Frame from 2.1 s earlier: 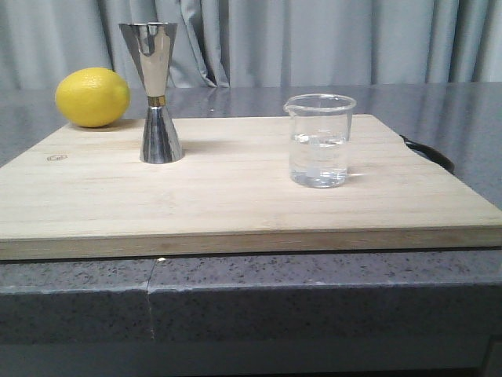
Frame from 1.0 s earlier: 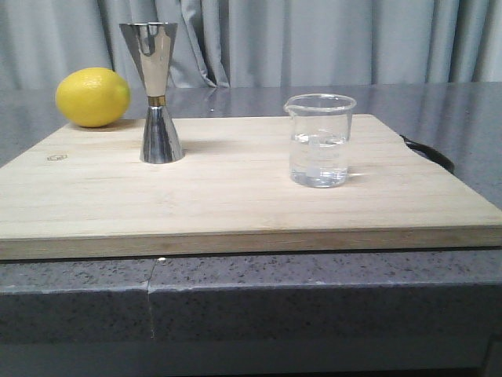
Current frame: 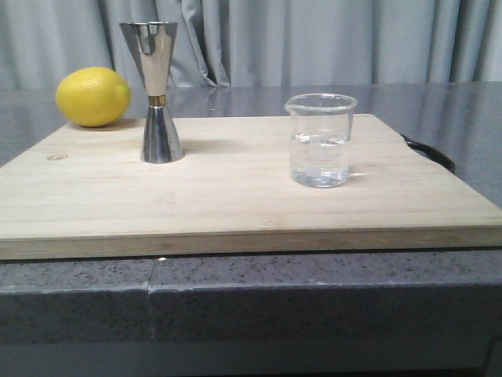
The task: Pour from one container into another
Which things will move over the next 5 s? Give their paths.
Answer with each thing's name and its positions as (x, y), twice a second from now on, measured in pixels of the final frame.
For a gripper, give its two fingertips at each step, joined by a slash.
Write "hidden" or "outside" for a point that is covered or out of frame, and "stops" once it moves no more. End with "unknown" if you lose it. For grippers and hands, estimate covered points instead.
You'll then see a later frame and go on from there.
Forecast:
robot's left gripper: outside outside outside outside outside outside outside outside outside outside (48, 56)/(53, 51)

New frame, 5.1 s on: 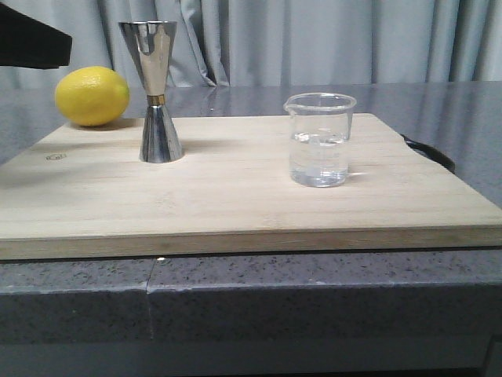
steel double-cone jigger: (155, 93) (155, 93) (155, 93) (155, 93) (151, 72) (147, 42) (145, 29) stops
robot's left gripper: (58, 59)/(61, 55) (130, 95)/(134, 97) (177, 91)/(183, 96) (179, 81)/(184, 85) (178, 73)/(182, 76) (174, 21)/(177, 22) (173, 15)/(177, 14) stops
robot's right gripper: outside outside outside outside outside outside outside outside (339, 92)/(402, 81) (313, 108)/(379, 94) (292, 135)/(355, 116)

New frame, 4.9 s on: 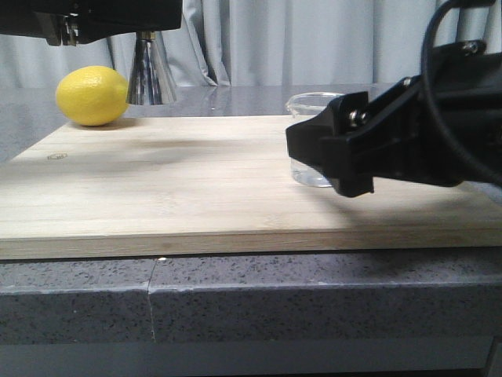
small clear glass beaker: (320, 141) (320, 141) (323, 140) (327, 109) (307, 0) hidden hidden hidden hidden hidden hidden
robot's right gripper: (295, 132)/(359, 114) (280, 140)/(344, 125) (286, 139)/(327, 128) (289, 99)/(331, 94) outside outside outside outside outside outside outside

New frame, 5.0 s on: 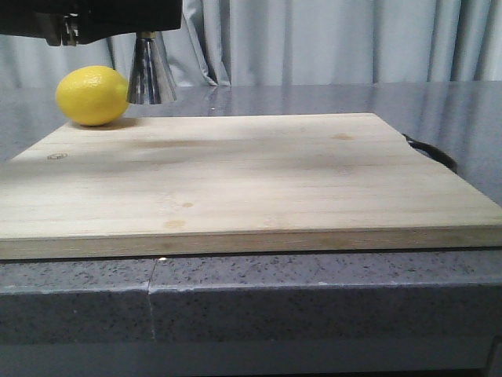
small clear glass beaker: hidden hidden hidden hidden hidden hidden hidden (363, 57) (351, 102) (357, 106) (357, 106)
robot's right gripper: outside outside outside outside outside outside outside (343, 55)/(376, 55) (331, 106)/(361, 102) (331, 108)/(368, 102) (380, 89)/(443, 79)

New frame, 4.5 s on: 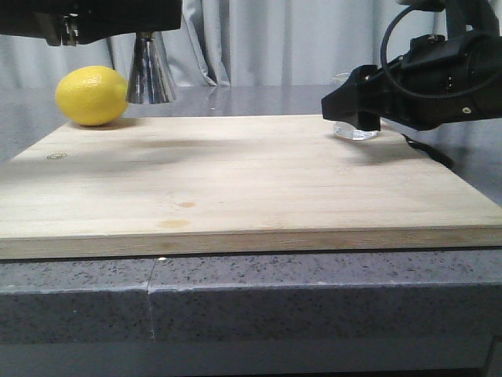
steel double-cone jigger: (146, 29) (146, 29) (146, 29) (151, 29) (165, 28) (186, 72) (189, 89) stops
robot's left gripper: (173, 15)/(177, 15) (173, 15)/(177, 15) (173, 15)/(177, 15) (173, 15)/(177, 15) (196, 17)/(200, 17) (214, 68)/(218, 70) (216, 84)/(220, 86) (212, 88)/(222, 94) (99, 59)/(108, 68) outside outside
robot's right gripper: (331, 108)/(368, 102) (380, 89)/(443, 79) outside outside outside outside outside outside outside outside outside

